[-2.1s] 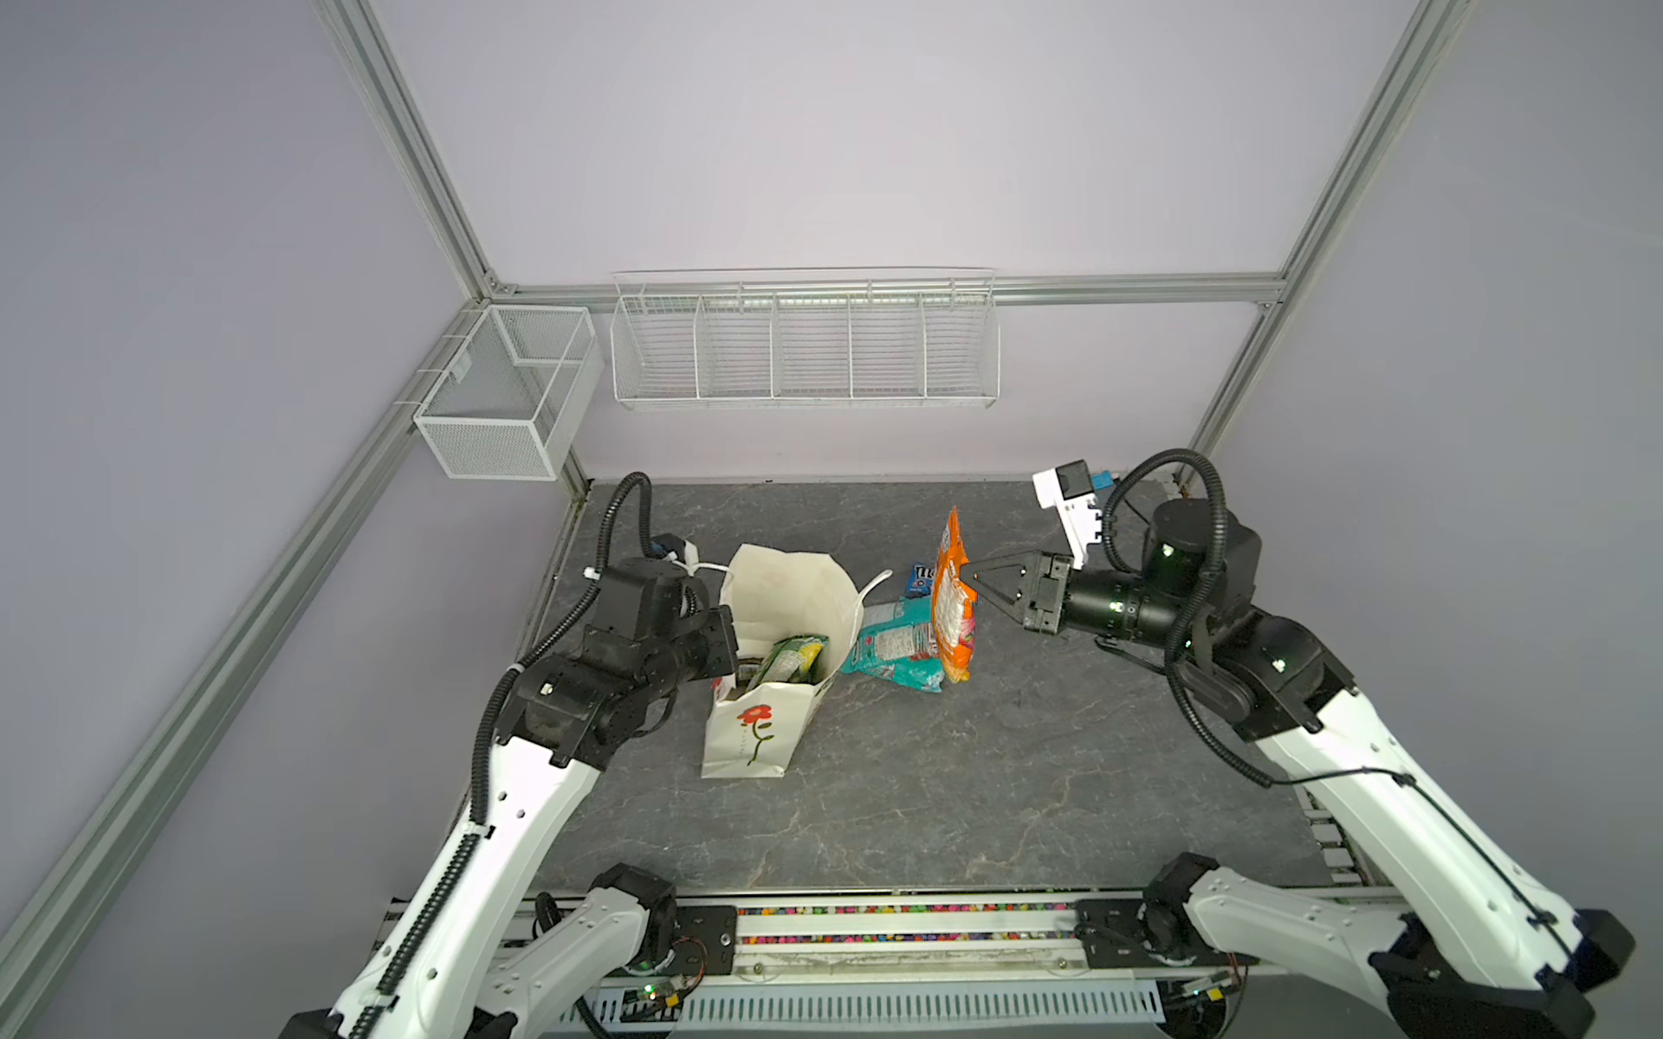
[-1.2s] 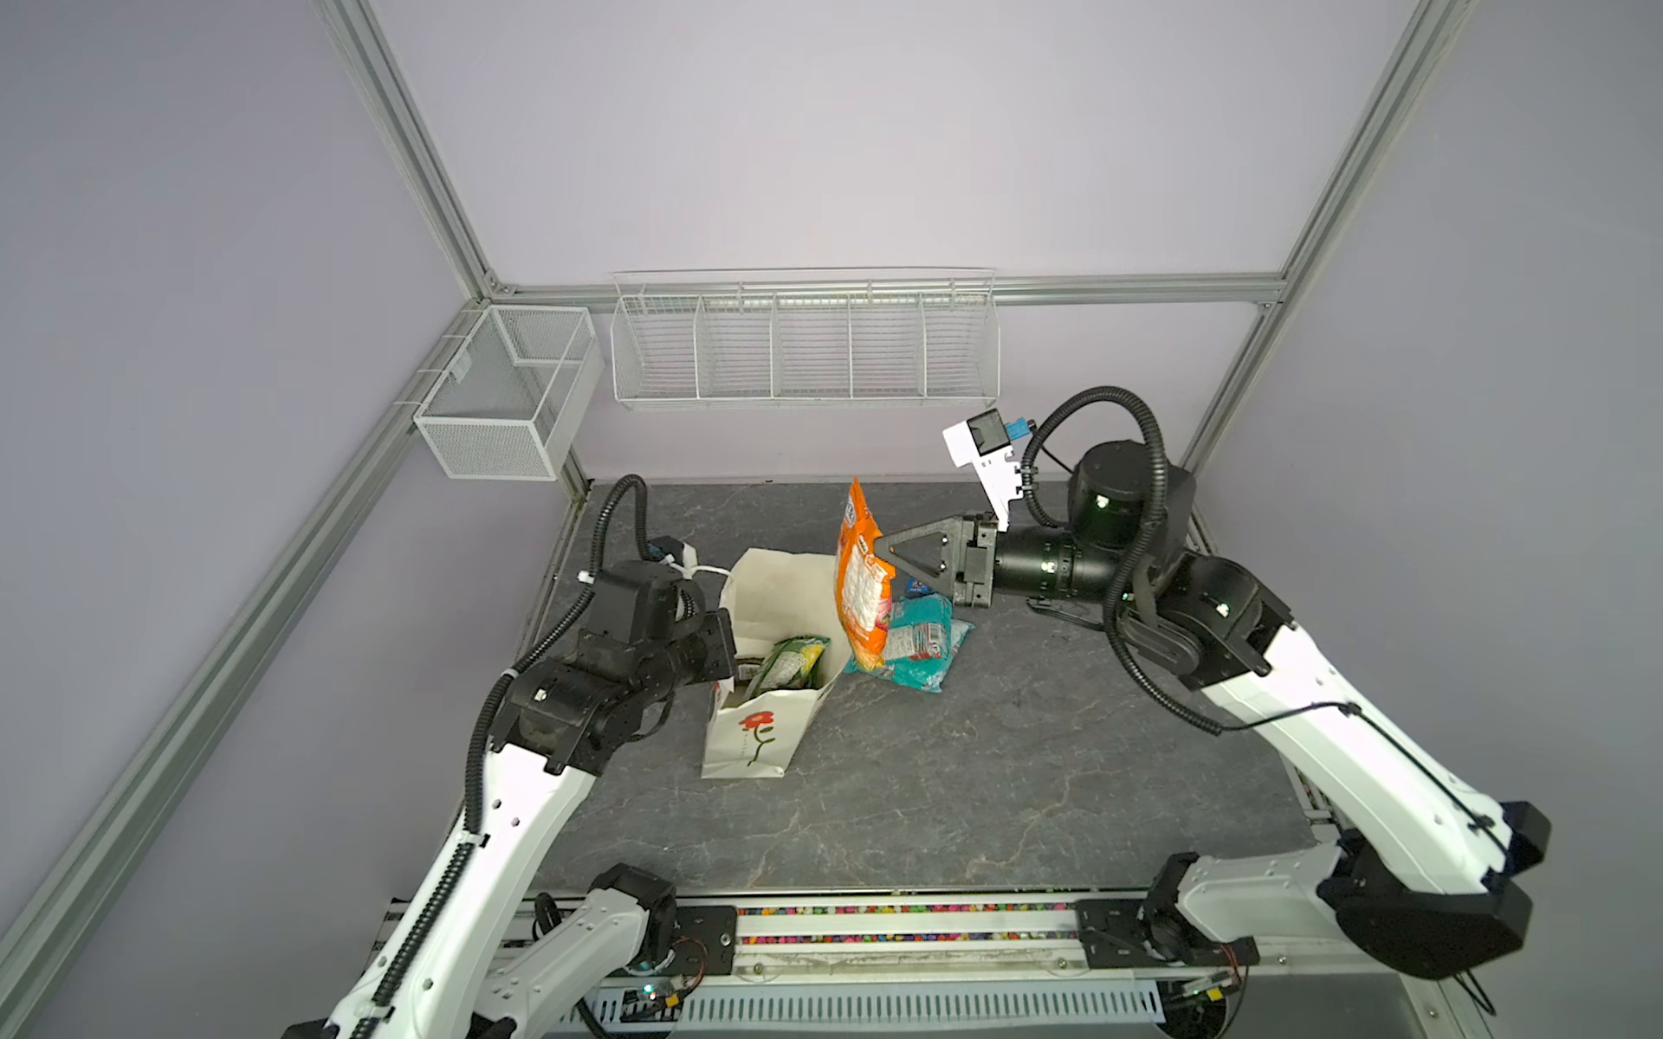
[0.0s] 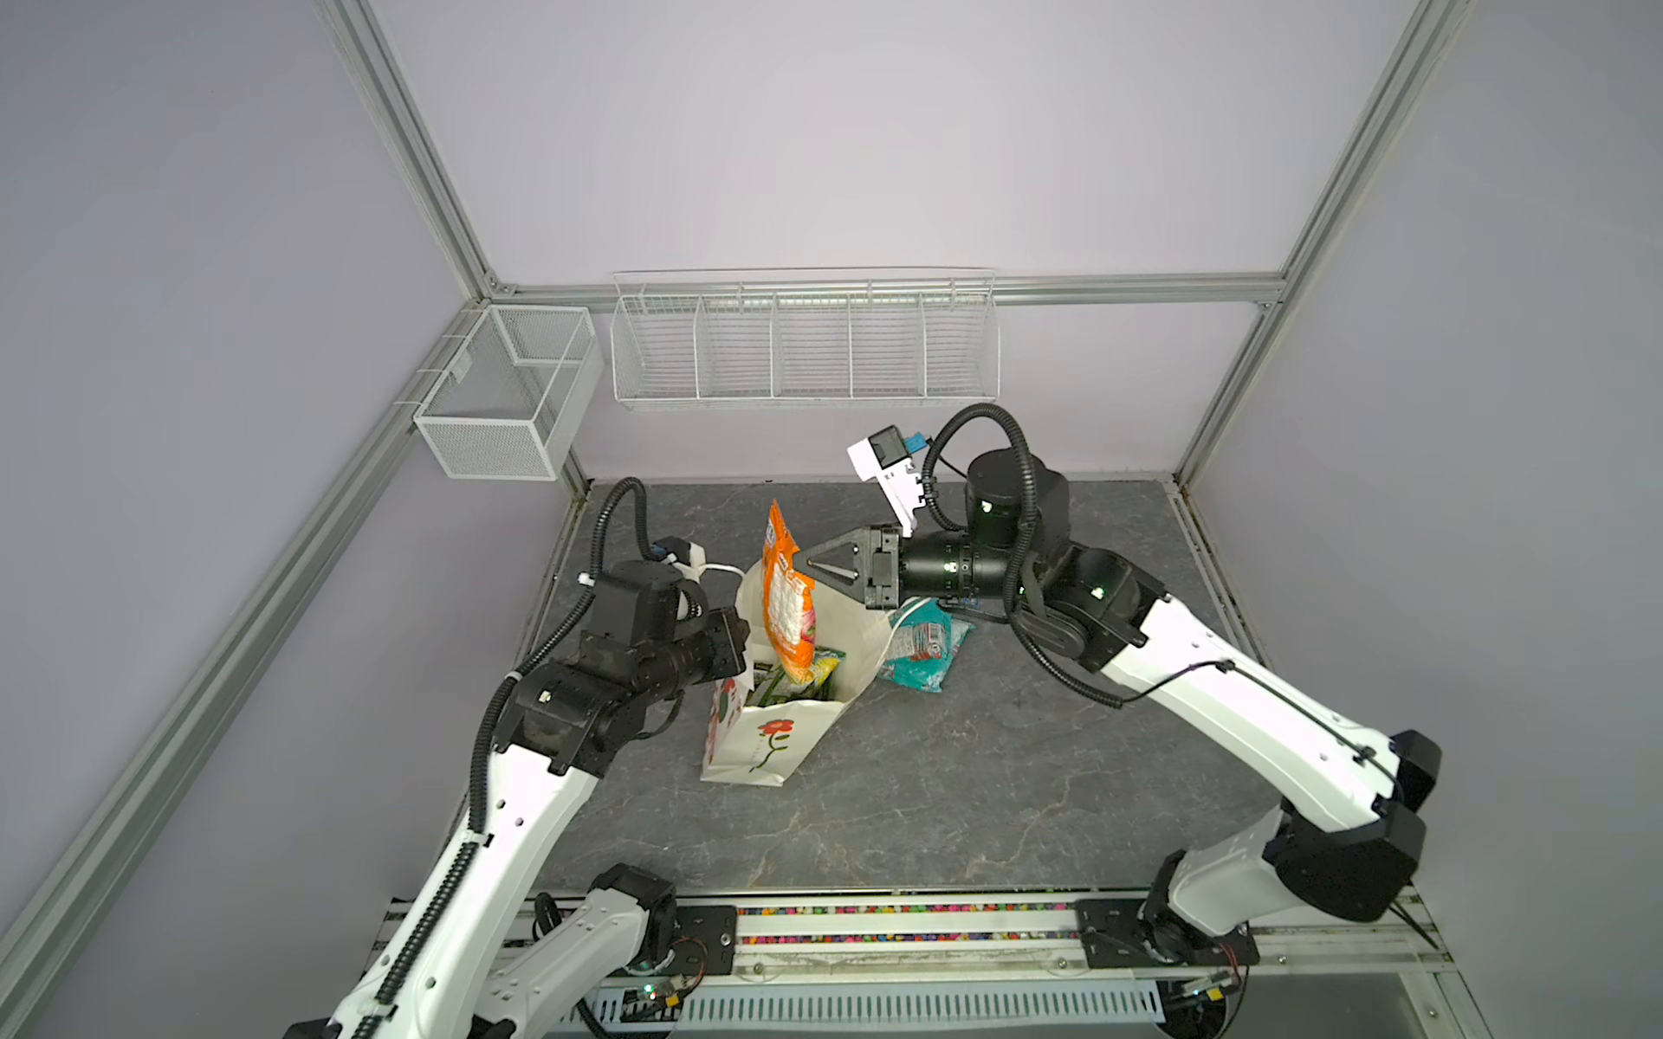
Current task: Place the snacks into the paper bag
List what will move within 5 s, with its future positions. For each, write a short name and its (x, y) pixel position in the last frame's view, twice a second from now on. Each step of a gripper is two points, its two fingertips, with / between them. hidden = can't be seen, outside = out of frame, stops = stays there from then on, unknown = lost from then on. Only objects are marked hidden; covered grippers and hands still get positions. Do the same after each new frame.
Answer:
orange snack packet: (787, 595) (789, 600) (777, 603) (769, 608) (769, 611) (775, 624) (809, 668) (798, 669) (787, 670) (782, 670) (807, 666)
right gripper: (793, 558)/(793, 564) (787, 559)/(787, 567) (776, 563)/(776, 571) (769, 569)/(769, 575) (766, 569)/(766, 577) (765, 568)/(762, 578) (779, 556)/(766, 577) (828, 570)/(816, 590) (877, 584)/(866, 603) (889, 595)/(881, 610) (879, 575)/(873, 589)

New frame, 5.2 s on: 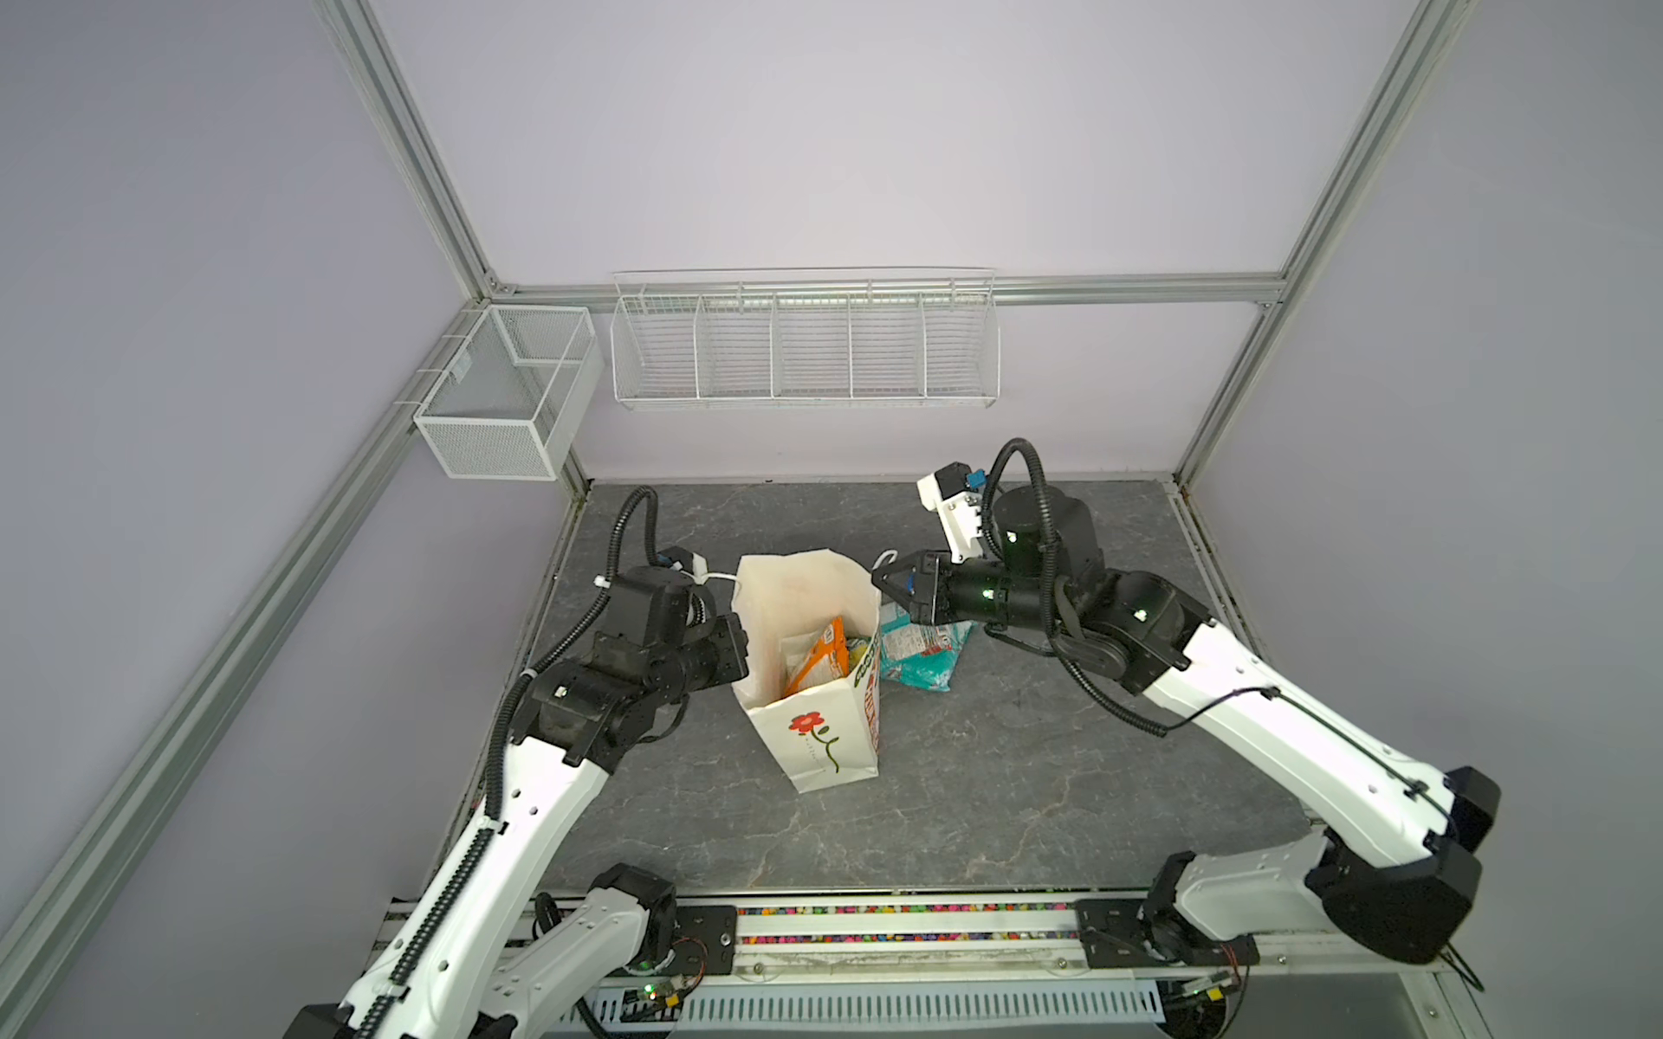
right gripper: (876, 569)/(870, 582) (884, 604)/(876, 621) (902, 616)/(894, 629) (917, 622)/(912, 638) (931, 625)/(926, 641) (945, 628)/(940, 644) (966, 632)/(961, 648) (962, 622)/(957, 637) (954, 621)/(946, 636) stops

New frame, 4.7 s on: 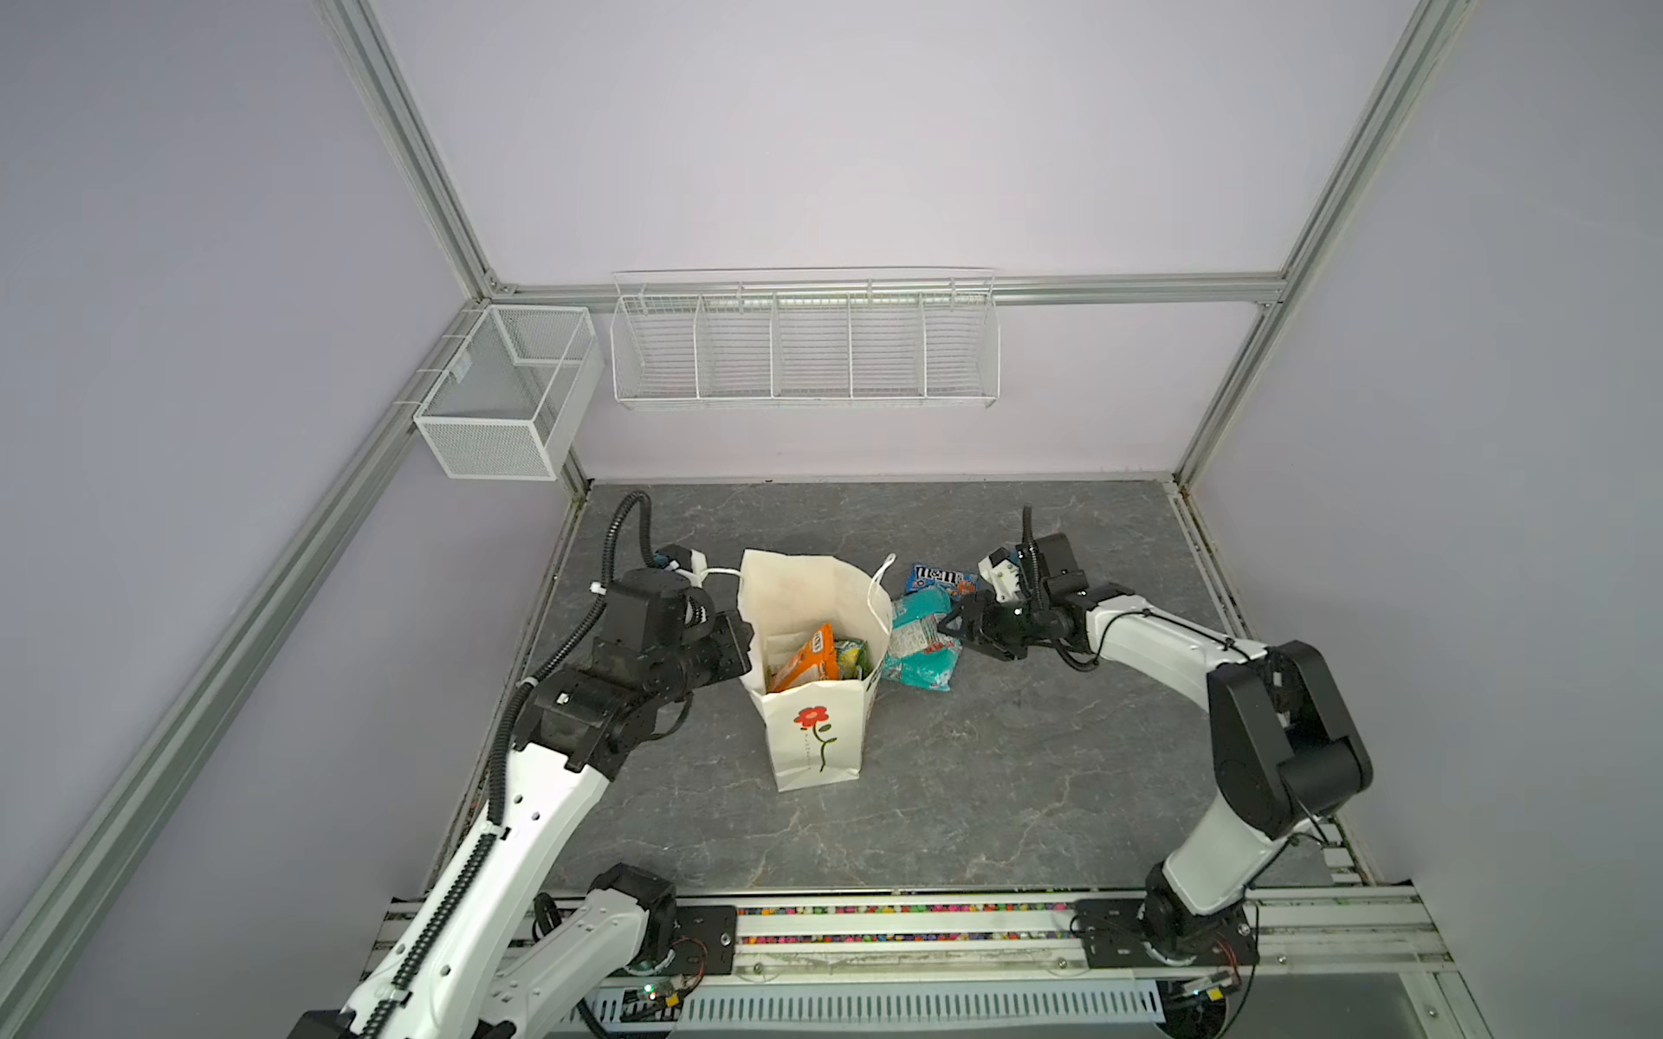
teal snack packet with red mark: (917, 631) (917, 629) (921, 624) (926, 621) (935, 619) (948, 614) (952, 614) (940, 622) (908, 633) (865, 601) (844, 607)
right gripper: (943, 618)/(938, 631) (943, 623)/(938, 634) (942, 620)/(940, 629) (941, 616)/(941, 624) (947, 608)/(947, 615) (962, 598)/(962, 604) (970, 601)/(970, 608) (965, 615)/(965, 623) (935, 624)/(935, 632) (881, 586)/(881, 594) (852, 593)/(851, 601)

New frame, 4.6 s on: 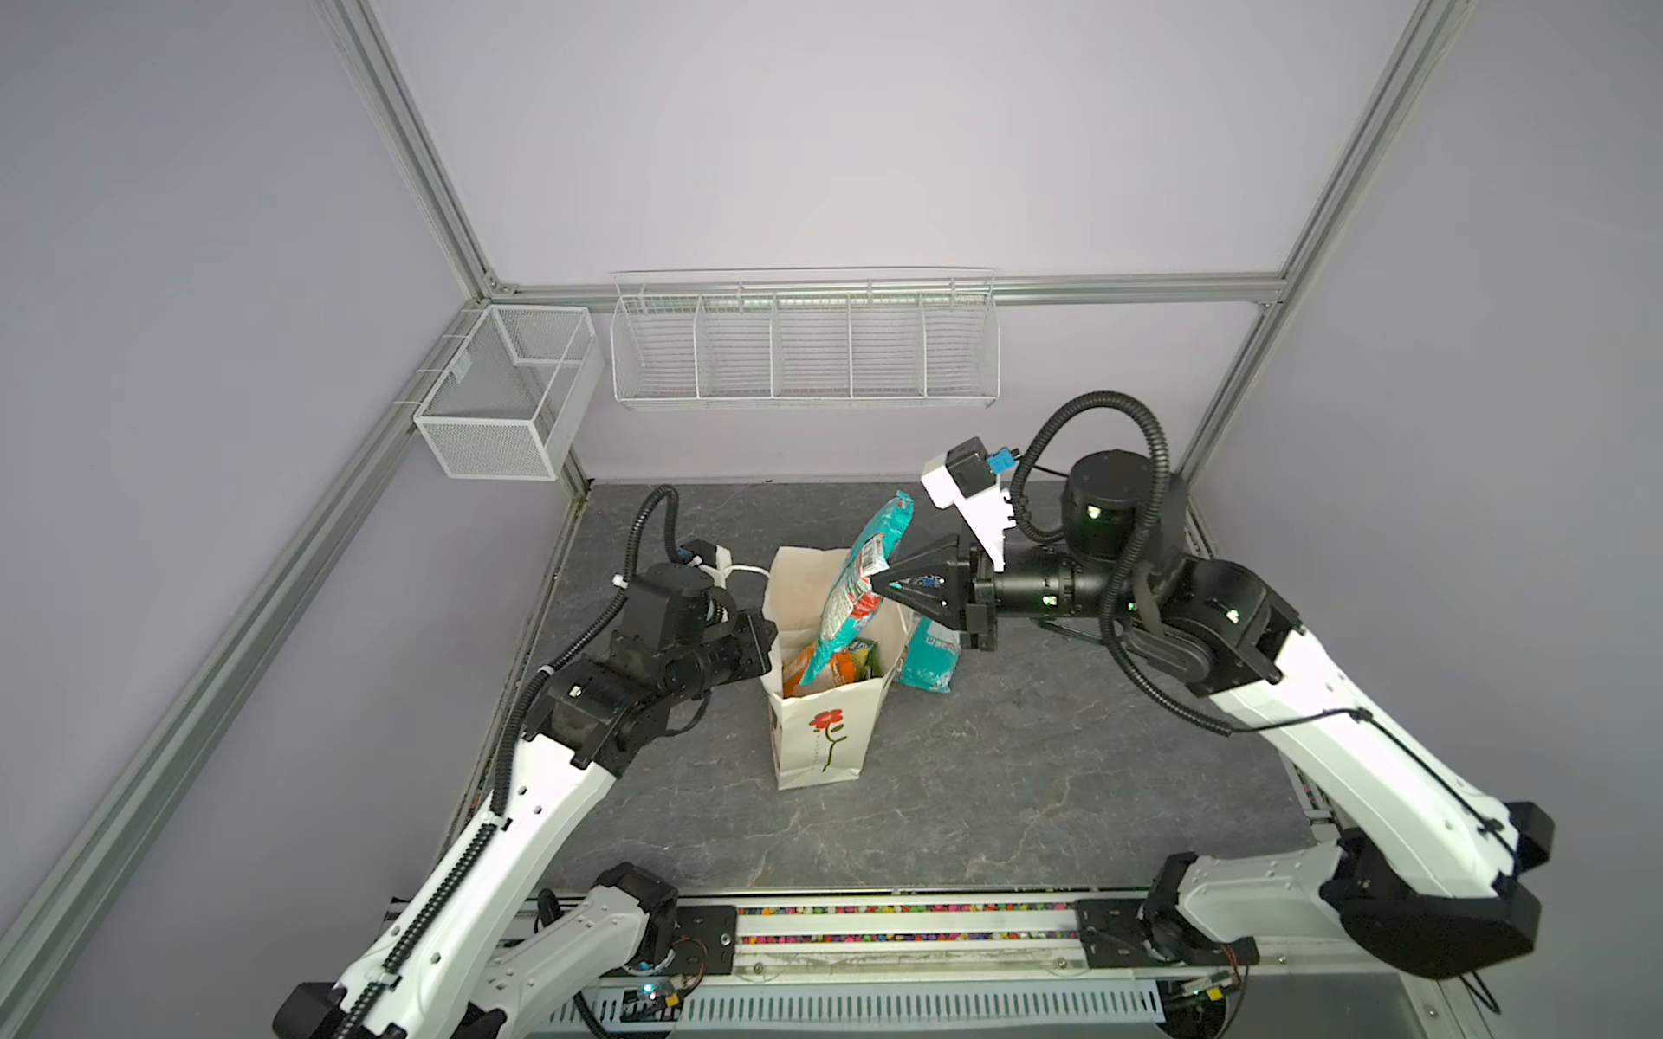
teal snack packet with red mark: (857, 592) (840, 610) (823, 629) (806, 647) (814, 660) (823, 673) stops
right gripper: (870, 577)/(870, 584) (847, 597)/(846, 605) (824, 616)/(822, 626) (800, 636)/(798, 647) (801, 624)/(796, 648) (802, 613)/(793, 649) (806, 617)/(796, 658) (824, 613)/(811, 662) (842, 608)/(825, 660) (879, 598)/(856, 650) (917, 588)/(890, 627)

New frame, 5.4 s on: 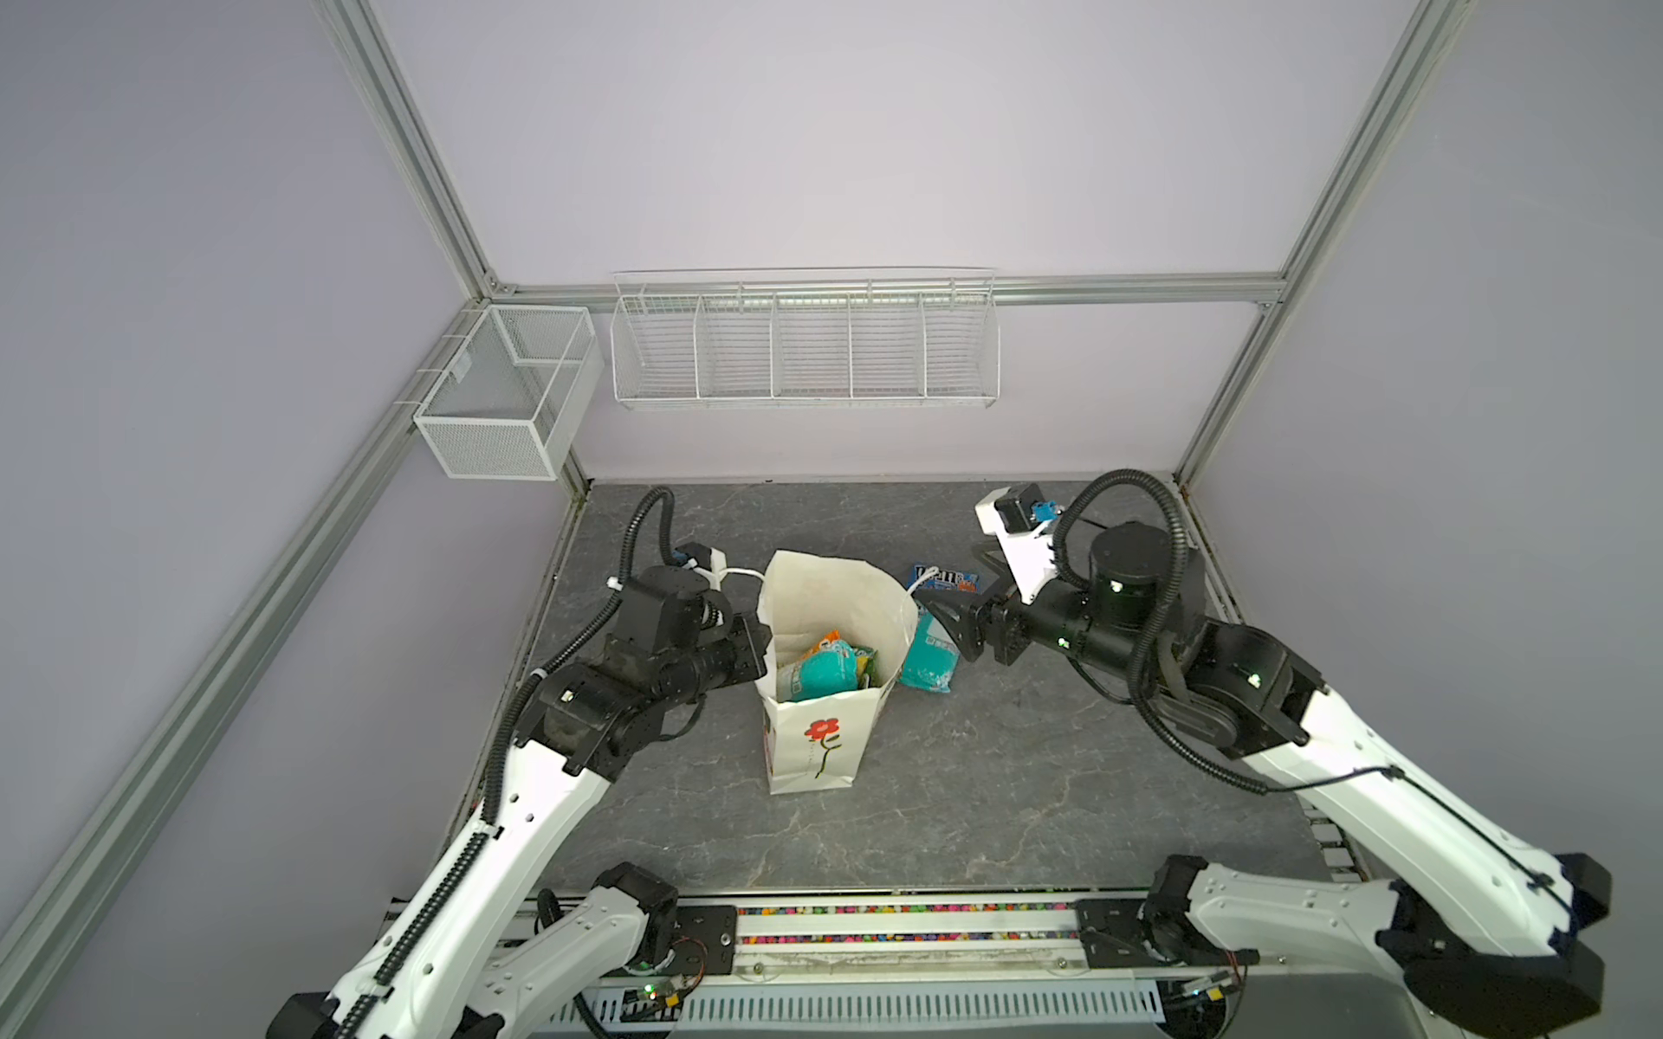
right gripper: (938, 579)/(917, 600) (958, 576)/(940, 595) (979, 572)/(964, 591) (994, 571)/(982, 589) (991, 580)/(980, 598) (978, 596)/(999, 624) (972, 605)/(1007, 642) (972, 612)/(1003, 648) stops

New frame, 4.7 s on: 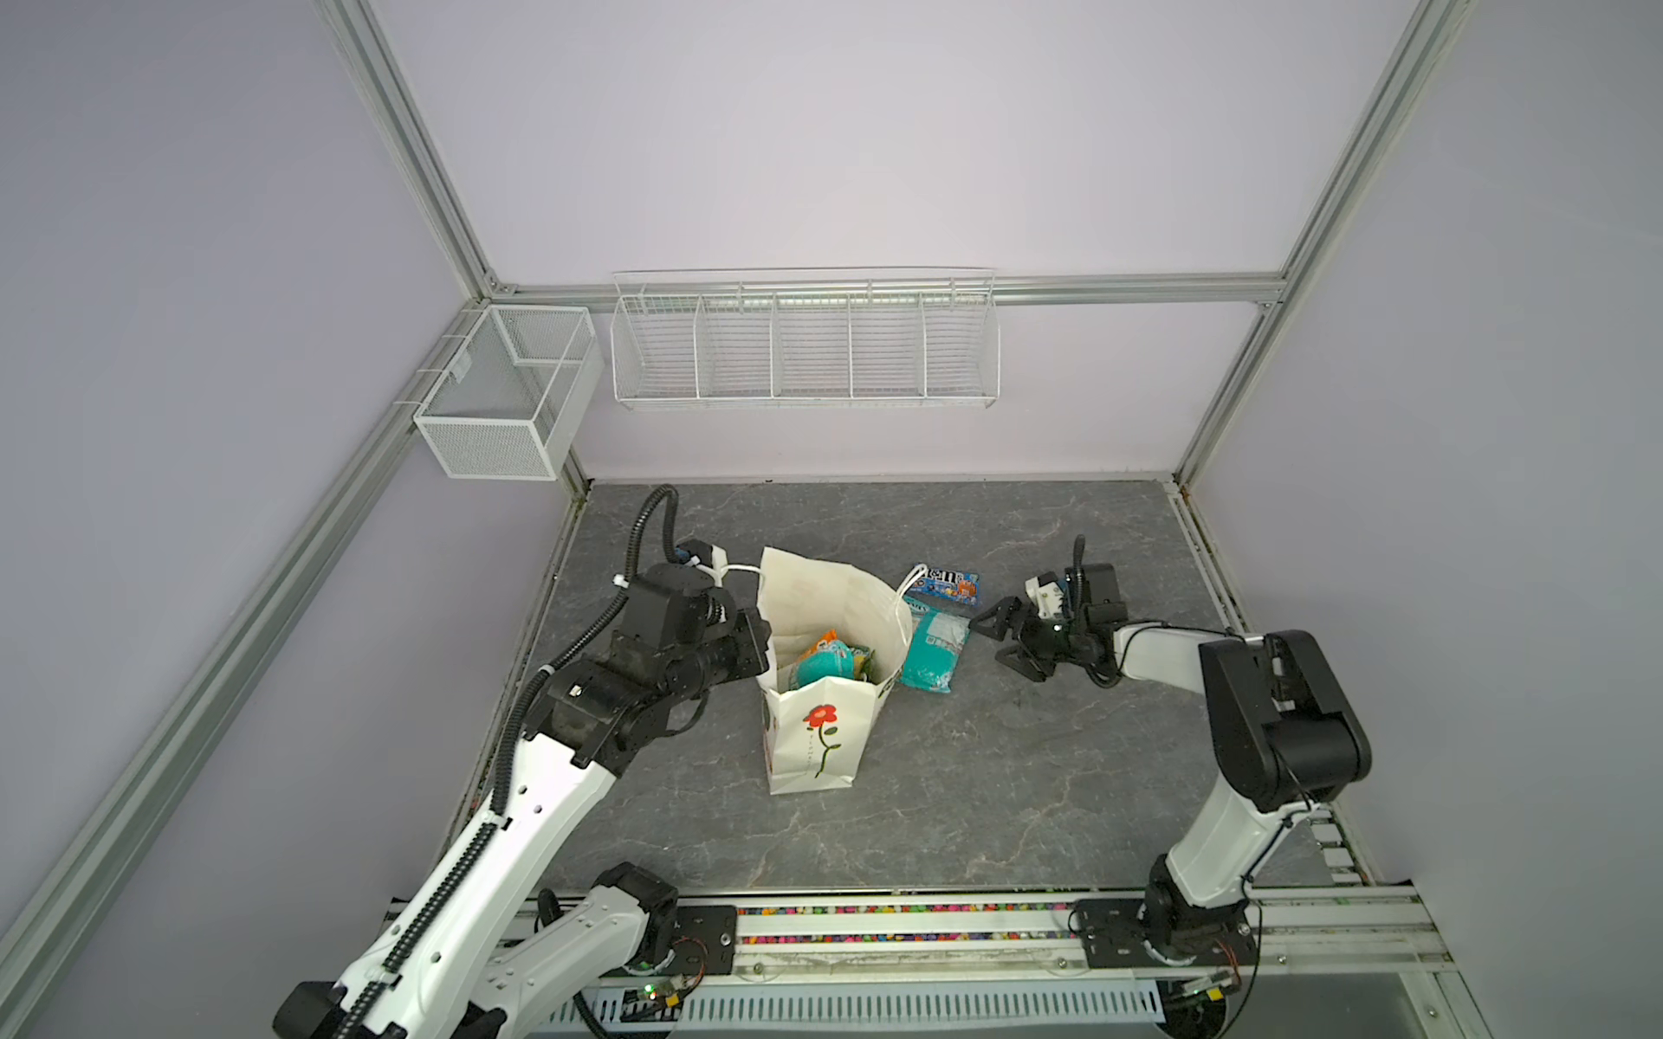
teal and white snack packet: (933, 652) (933, 652) (933, 652) (933, 652) (933, 652) (933, 655) (930, 649) (947, 631) (967, 616) (992, 603) (1028, 593)
left gripper: (772, 649)/(764, 657) (772, 649)/(764, 657) (772, 649)/(764, 657) (770, 649)/(762, 657) (769, 649)/(761, 657) (769, 652)/(761, 660) (766, 655)/(759, 662) (766, 655)/(759, 662) (777, 650)/(769, 658) (794, 643)/(786, 651) (814, 639)/(806, 647)
right gripper: (969, 623)/(995, 655) (962, 614)/(988, 647) (949, 608)/(971, 638) (942, 608)/(960, 632) (948, 618)/(956, 629) (948, 626)/(954, 634) (943, 613)/(948, 621) (951, 598)/(954, 606) (970, 586)/(973, 593) (1000, 575)/(1003, 583) (1039, 566)/(1042, 574)

